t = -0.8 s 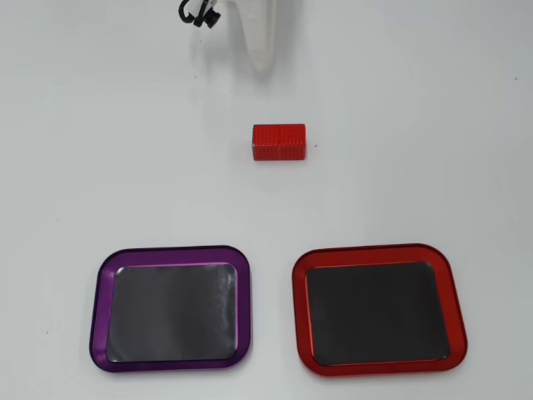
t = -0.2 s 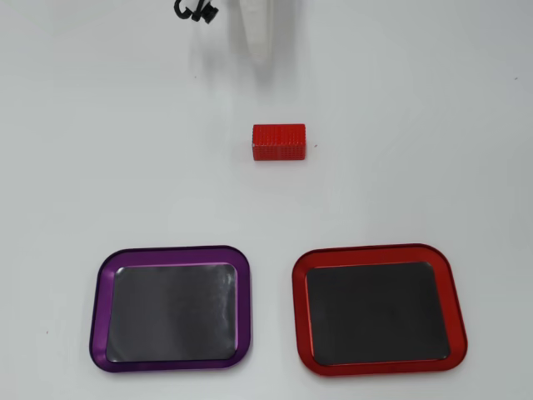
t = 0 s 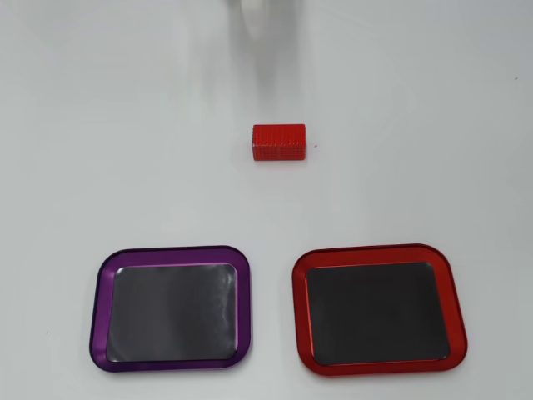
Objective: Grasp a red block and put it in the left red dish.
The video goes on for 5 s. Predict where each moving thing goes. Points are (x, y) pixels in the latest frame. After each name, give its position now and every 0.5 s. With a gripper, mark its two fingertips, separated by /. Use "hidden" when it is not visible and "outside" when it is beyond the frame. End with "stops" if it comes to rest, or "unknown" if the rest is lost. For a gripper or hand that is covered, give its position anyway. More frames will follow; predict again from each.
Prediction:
red block: (279, 142) (279, 142) (279, 142) (279, 142) (278, 130) (277, 96) (287, 94) (320, 140) (365, 201) (393, 237) (392, 298)
gripper: (253, 38)/(253, 38) (281, 63)/(284, 94) (283, 91)/(284, 133) (283, 121)/(284, 159) (284, 122)/(285, 134) (284, 94)/(285, 100) (300, 93)/(303, 94) (312, 182)/(314, 185) (357, 232)/(361, 236) (394, 234)/(399, 238) (393, 248)/(403, 258)

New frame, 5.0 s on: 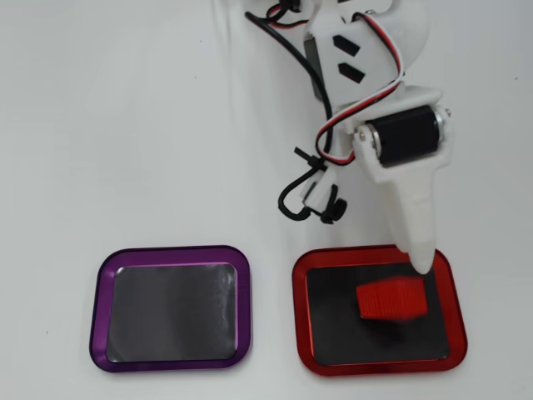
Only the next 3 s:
red block: (392, 298) (378, 338) stops
gripper: (393, 248)/(403, 258) (380, 227)/(396, 245) (310, 96)/(327, 142) outside (255, 1)/(247, 8) (256, 26)/(255, 28) (257, 46)/(257, 46)

